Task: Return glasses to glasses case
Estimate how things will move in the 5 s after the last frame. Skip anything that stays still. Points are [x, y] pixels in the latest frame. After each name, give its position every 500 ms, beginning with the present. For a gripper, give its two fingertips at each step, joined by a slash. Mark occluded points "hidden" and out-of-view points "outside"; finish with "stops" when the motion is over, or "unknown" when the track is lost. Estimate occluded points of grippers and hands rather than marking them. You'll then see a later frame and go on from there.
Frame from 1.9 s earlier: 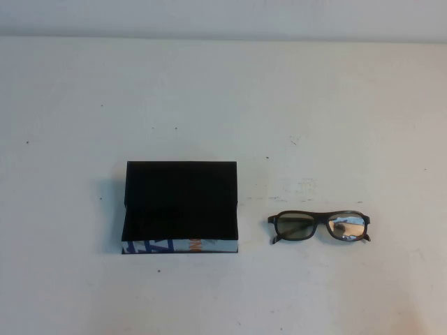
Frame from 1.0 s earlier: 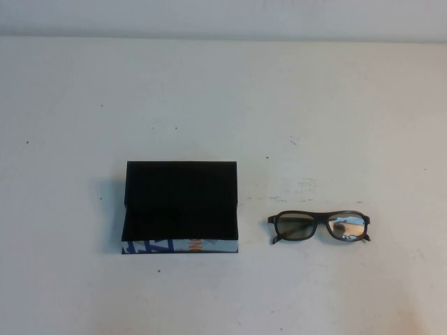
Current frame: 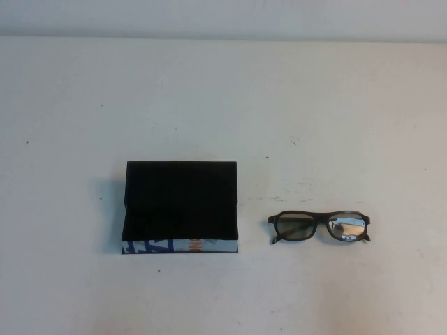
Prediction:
dark-framed glasses: [319, 226] [319, 226] [319, 226] [319, 226] [319, 226] [319, 226] [320, 226] [321, 225] [299, 213] [226, 209] [182, 221]
robot's right gripper: outside [438, 269]/[438, 269] [359, 261]/[359, 261] [330, 237]/[329, 226] [316, 227]/[312, 206] [321, 228]/[317, 209] [318, 234]/[314, 215] [323, 233]/[319, 220] [324, 232]/[324, 228] [208, 207]/[208, 202] [181, 225]/[181, 220]

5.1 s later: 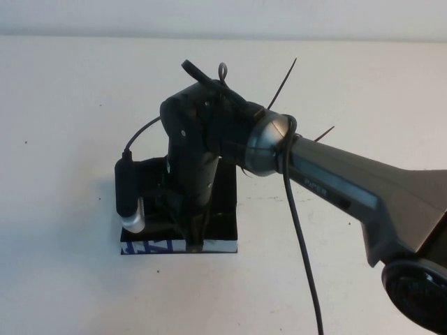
robot's left gripper: outside outside outside outside outside outside [50, 271]/[50, 271] [160, 277]/[161, 277] [182, 262]/[182, 262] [187, 259]/[187, 259] [187, 259]/[187, 259]
robot's right gripper: [182, 228]/[182, 224] [181, 235]/[179, 225] [184, 216]/[182, 189] [209, 155]/[210, 154] [211, 150]/[211, 150] [211, 145]/[211, 145] [221, 133]/[221, 133] [231, 128]/[231, 128] [220, 125]/[220, 125] [207, 140]/[207, 140] [202, 155]/[202, 155]

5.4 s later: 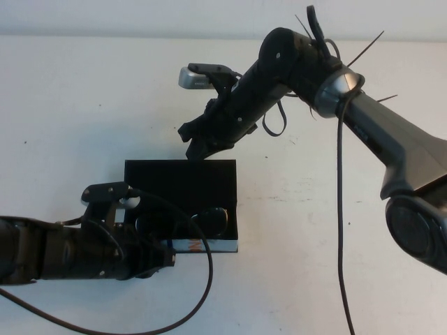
black glasses case: [180, 207] [180, 218] [180, 226] stops
robot's left gripper: [187, 259]/[187, 259] [187, 259]/[187, 259] [170, 269]/[170, 269] [148, 232]/[148, 232] [71, 169]/[71, 169] [31, 177]/[31, 177] outside [17, 273]/[17, 273] [6, 269]/[7, 269] stops
robot's right gripper: [192, 158]/[192, 158] [190, 177]/[190, 177] [193, 210]/[193, 210] [194, 216]/[194, 216] [191, 216]/[191, 216] [182, 234]/[182, 234] [192, 156]/[192, 156] [394, 206]/[394, 206] outside outside outside

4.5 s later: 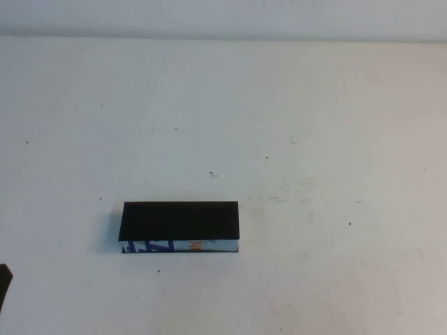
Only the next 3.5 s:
robot's left gripper: [6, 269]/[7, 269] [6, 269]/[7, 269] [6, 269]/[6, 269] [6, 269]/[6, 269] [6, 269]/[6, 269] [6, 269]/[6, 269] outside outside

